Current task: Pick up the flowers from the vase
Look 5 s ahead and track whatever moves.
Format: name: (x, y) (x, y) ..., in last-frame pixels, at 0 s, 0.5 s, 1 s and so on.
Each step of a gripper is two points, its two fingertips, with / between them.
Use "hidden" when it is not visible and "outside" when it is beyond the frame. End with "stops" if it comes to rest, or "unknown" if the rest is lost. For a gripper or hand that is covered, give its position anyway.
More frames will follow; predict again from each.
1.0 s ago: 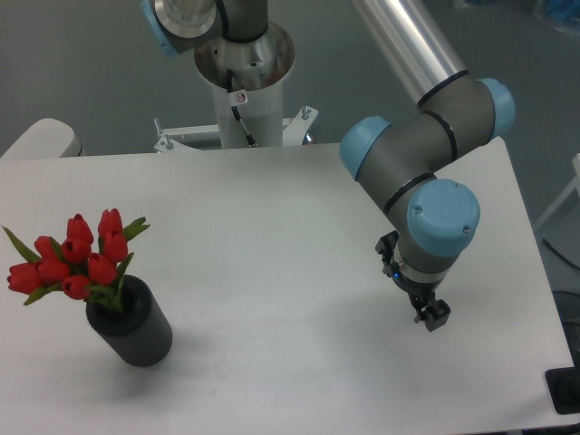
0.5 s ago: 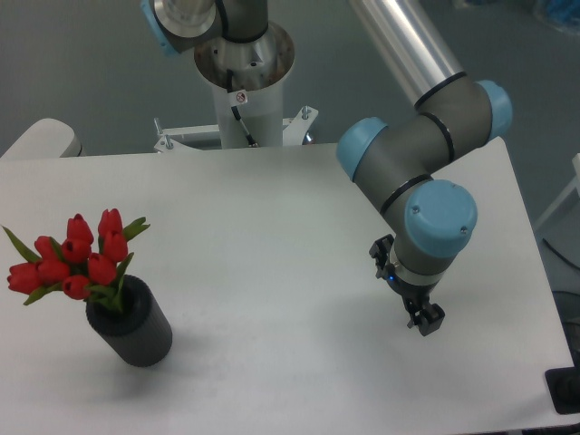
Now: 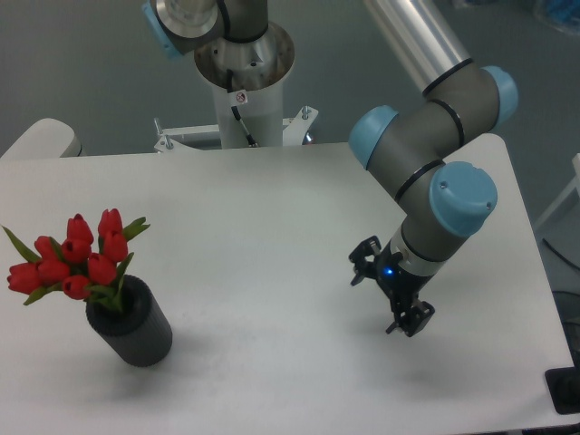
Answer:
red tulip bouquet: (80, 260) (80, 260) (80, 260) (80, 260) (78, 261) (77, 262) (79, 260) (76, 262) (72, 262) (77, 247) (88, 233)
dark ribbed cylindrical vase: (130, 322) (130, 322) (130, 322) (130, 322) (130, 322) (130, 322) (130, 322) (132, 316) (136, 307) (139, 306) (142, 306)
gripper: (389, 327)/(356, 283) (351, 333)/(319, 290) (280, 326)/(248, 280) (202, 302)/(176, 251) (133, 288)/(115, 235) (115, 303)/(101, 250) (112, 312)/(99, 257) (89, 289)/(87, 280) (87, 280)/(87, 280) (89, 269)/(89, 269) (93, 259)/(93, 259)

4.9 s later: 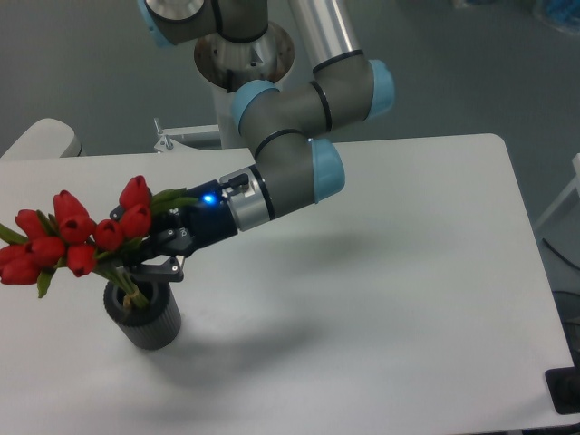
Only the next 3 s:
red tulip bouquet: (87, 235) (90, 228) (93, 222) (106, 214) (157, 223) (289, 326) (370, 356)
gripper: (92, 261)/(92, 261) (90, 254)/(89, 254) (89, 247)/(89, 247) (107, 237)/(107, 237) (157, 241)/(157, 241) (294, 335)/(294, 335) (392, 361)/(392, 361)

